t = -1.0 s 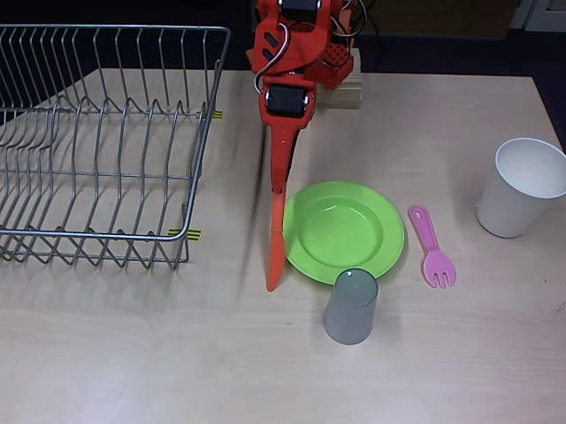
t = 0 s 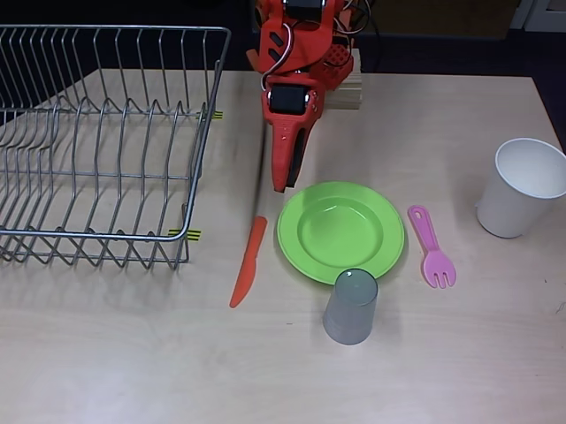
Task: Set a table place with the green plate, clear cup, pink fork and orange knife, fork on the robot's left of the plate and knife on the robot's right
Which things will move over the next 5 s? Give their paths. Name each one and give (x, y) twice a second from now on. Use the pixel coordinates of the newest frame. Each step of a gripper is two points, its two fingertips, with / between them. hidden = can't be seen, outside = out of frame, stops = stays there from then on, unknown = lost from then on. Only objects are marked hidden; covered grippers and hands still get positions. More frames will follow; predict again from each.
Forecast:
gripper: (289, 192)/(282, 195) (291, 187)/(288, 188) (303, 149)/(303, 149) (307, 140)/(307, 140) (307, 146)/(307, 147) stops

